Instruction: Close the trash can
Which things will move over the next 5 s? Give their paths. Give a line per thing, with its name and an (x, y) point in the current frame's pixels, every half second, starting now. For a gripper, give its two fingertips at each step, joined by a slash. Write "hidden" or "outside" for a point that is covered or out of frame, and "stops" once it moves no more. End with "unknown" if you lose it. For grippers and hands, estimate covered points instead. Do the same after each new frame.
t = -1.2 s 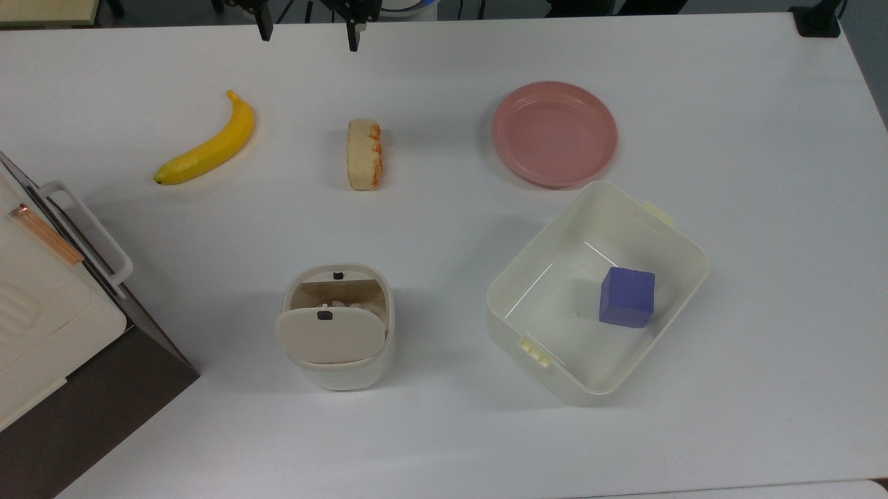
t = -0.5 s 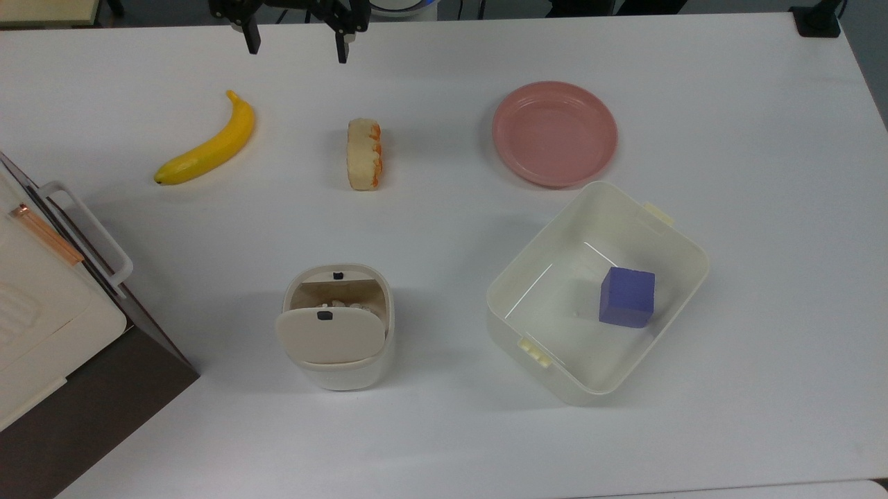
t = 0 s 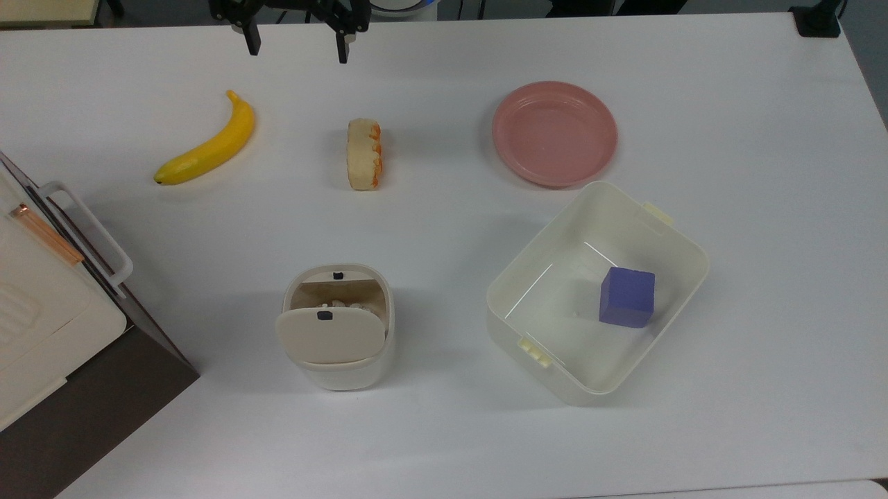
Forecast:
gripper: (261, 52)/(341, 59) (261, 52)/(341, 59) (261, 52)/(341, 59) (270, 72)/(340, 78) (312, 187)/(314, 187) (305, 255)/(306, 256) (310, 321)/(311, 322) (321, 337)/(321, 337) (327, 300)/(327, 301) (334, 287)/(335, 287) (333, 281)/(333, 282)

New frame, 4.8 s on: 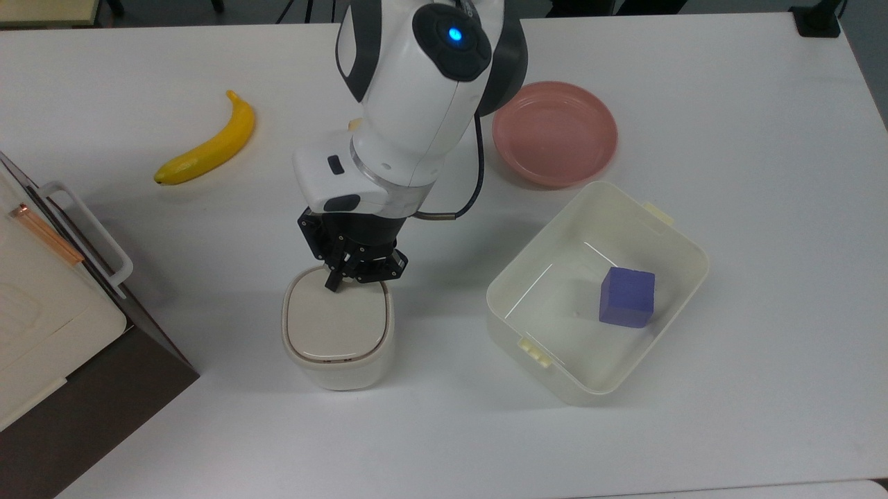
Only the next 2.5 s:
gripper: (334, 285)/(335, 285) (330, 276)/(330, 277) (291, 261)/(291, 261) (309, 123)/(310, 124) (299, 47)/(317, 48) (253, 39)/(332, 45)

